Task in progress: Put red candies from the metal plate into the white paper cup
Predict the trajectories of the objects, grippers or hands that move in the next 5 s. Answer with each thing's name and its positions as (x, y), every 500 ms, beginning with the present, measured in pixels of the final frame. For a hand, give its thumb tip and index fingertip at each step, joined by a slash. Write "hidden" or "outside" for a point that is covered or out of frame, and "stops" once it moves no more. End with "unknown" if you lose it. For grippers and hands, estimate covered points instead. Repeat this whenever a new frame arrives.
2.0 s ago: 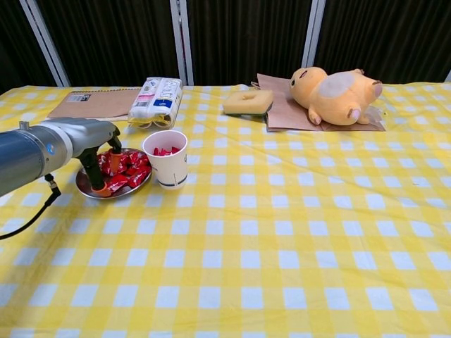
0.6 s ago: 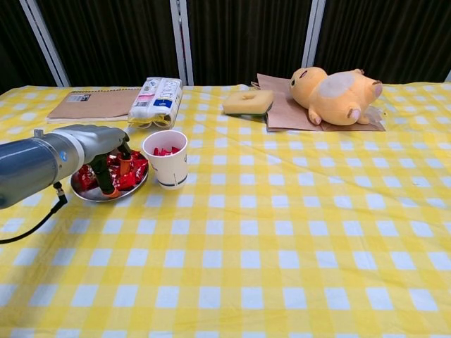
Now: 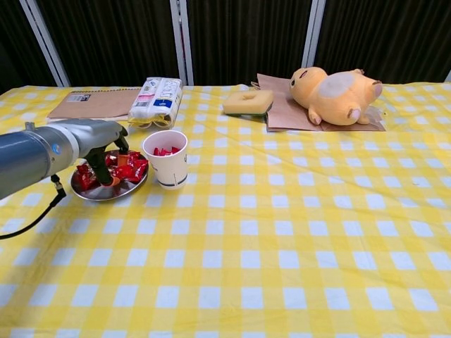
red wrapped candy: (123, 172) (118, 104) (161, 123) (169, 145) stops
red wrapped candy: (87, 180) (87, 180) (87, 180) (87, 180) (87, 180) (87, 180) (87, 180) (90, 180) (96, 180) stops
robot hand: (119, 181)/(122, 170) (117, 113)/(119, 100) (159, 131)/(162, 118) (164, 149)/(169, 133) (137, 130)/(142, 111) (99, 155)/(104, 135) (81, 175)/(88, 154) (91, 185)/(100, 164) (96, 186)/(105, 165) (96, 184)/(102, 164) (93, 186)/(97, 168)

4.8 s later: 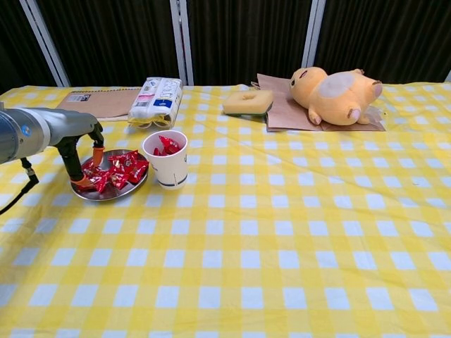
red wrapped candy: (97, 182) (97, 182) (97, 184) (99, 174) (119, 141) (148, 124) (157, 139) (152, 139) stops
robot hand: (93, 185)/(97, 165) (93, 188)/(98, 171) (95, 191)/(98, 178) (99, 179)/(101, 169) (121, 147)/(122, 136) (152, 133)/(153, 118) (162, 151)/(166, 131) (155, 140)/(162, 118) (125, 140)/(132, 117) (102, 162)/(111, 140) (99, 183)/(110, 163)

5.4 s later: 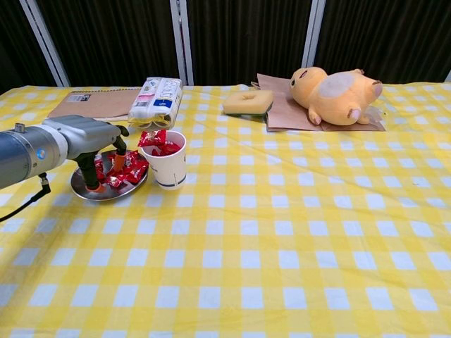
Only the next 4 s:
red wrapped candy: (152, 139) (152, 139) (152, 139) (152, 139) (152, 139) (152, 139) (154, 141) (161, 146) (159, 149)
red wrapped candy: (116, 180) (116, 184) (117, 184) (111, 185) (120, 149) (148, 127) (155, 135) (151, 136) (151, 136)
robot hand: (105, 189)/(117, 171) (113, 185)/(123, 168) (110, 189)/(117, 177) (107, 189)/(111, 180) (117, 153)/(119, 143) (146, 133)/(147, 122) (153, 142)/(154, 132) (155, 150)/(161, 135) (152, 138)/(164, 114)

